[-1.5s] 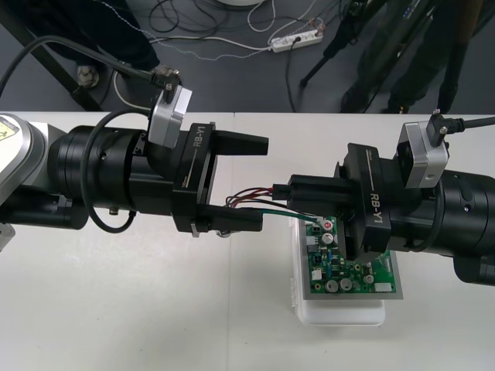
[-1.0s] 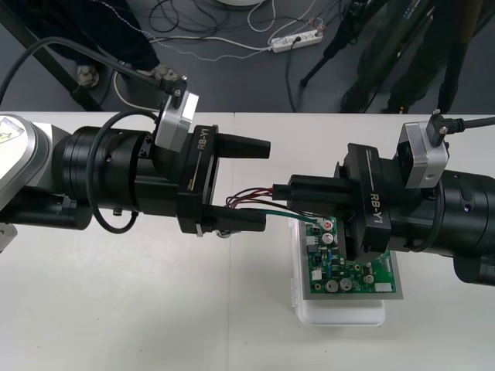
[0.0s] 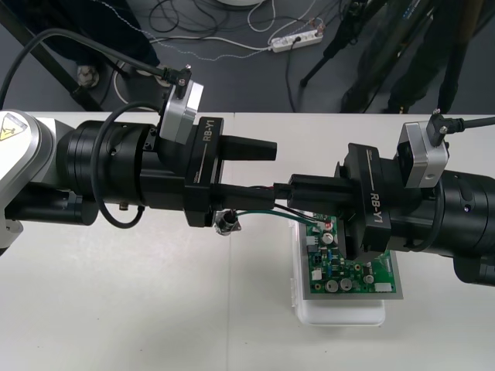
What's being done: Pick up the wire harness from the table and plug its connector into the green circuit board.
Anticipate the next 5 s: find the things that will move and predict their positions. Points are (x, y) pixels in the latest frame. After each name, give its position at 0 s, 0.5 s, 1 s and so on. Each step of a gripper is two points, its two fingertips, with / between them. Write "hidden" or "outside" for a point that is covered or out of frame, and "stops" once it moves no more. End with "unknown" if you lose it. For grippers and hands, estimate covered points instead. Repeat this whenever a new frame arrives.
wire harness: (265, 208) (265, 208) (265, 208) (267, 207) (272, 206) (271, 205) (271, 204) (258, 199) (236, 193) (220, 198) (215, 219)
robot's left gripper: (269, 202)/(272, 162) (270, 202)/(272, 163) (270, 202)/(272, 163) (272, 195)/(273, 173) (275, 189)/(275, 187) (275, 188)/(275, 186) (275, 187)/(275, 185) (272, 185)/(272, 183) (228, 159)/(228, 158) (203, 186)/(203, 184) (191, 206)/(191, 205)
robot's right gripper: (288, 190)/(288, 183) (288, 190)/(288, 183) (288, 190)/(288, 183) (291, 186)/(291, 179) (296, 183)/(296, 176) (296, 202)/(296, 166) (329, 237)/(324, 161) (373, 236)/(365, 165) (390, 236)/(384, 174) (402, 225)/(402, 168) (405, 232)/(402, 179)

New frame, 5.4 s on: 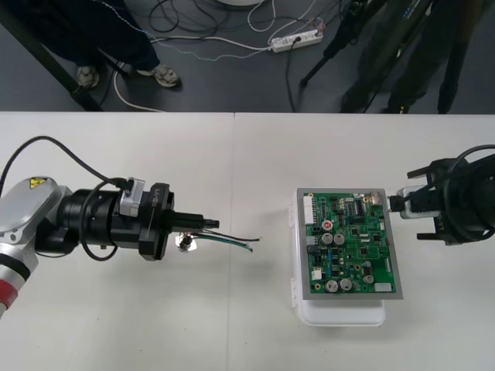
wire harness: (210, 236) (228, 245) (245, 254) (258, 258) (263, 255) (269, 253) (273, 255) stops
robot's left gripper: (199, 228)/(199, 227) (222, 250)/(223, 248) (242, 259)/(242, 258) (260, 250)/(260, 249) (270, 247)/(271, 246) (278, 247)/(278, 246) (283, 253)/(283, 252) (285, 254)/(285, 252) stops
robot's right gripper: (418, 228)/(410, 176) (431, 245)/(421, 194) (421, 251)/(413, 201) (409, 263)/(399, 214) (399, 264)/(392, 215) (393, 266)/(386, 218) stops

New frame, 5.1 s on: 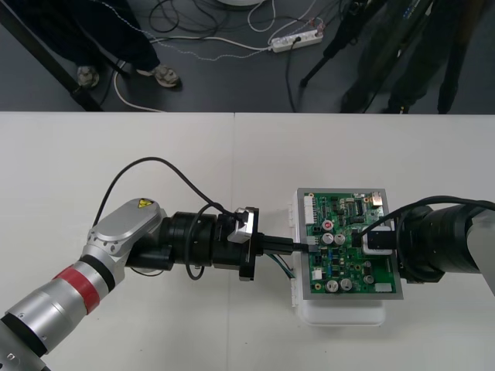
robot's left gripper: (287, 253)/(287, 251) (288, 253)/(288, 252) (288, 253)/(288, 252) (290, 253)/(290, 251) (290, 252)/(290, 251) (290, 253)/(290, 252) (292, 256)/(292, 254) (295, 255)/(295, 253) (295, 255)/(295, 253) (296, 272)/(296, 233) (286, 276)/(287, 224)

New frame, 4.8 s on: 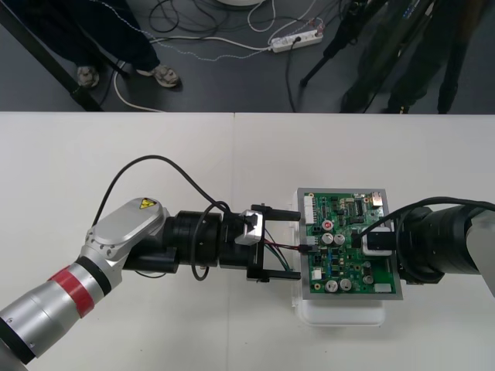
robot's left gripper: (294, 278)/(295, 225) (269, 260)/(270, 209) (242, 233)/(241, 182) (206, 202)/(201, 149) (168, 183)/(167, 126) (145, 191)/(152, 128) (138, 201)/(146, 136) (137, 209)/(146, 146) stops
robot's right gripper: (391, 267)/(388, 218) (403, 268)/(398, 217) (422, 261)/(414, 204) (414, 269)/(399, 207) (402, 265)/(389, 202) (395, 250)/(385, 179) (390, 243)/(379, 165) stops

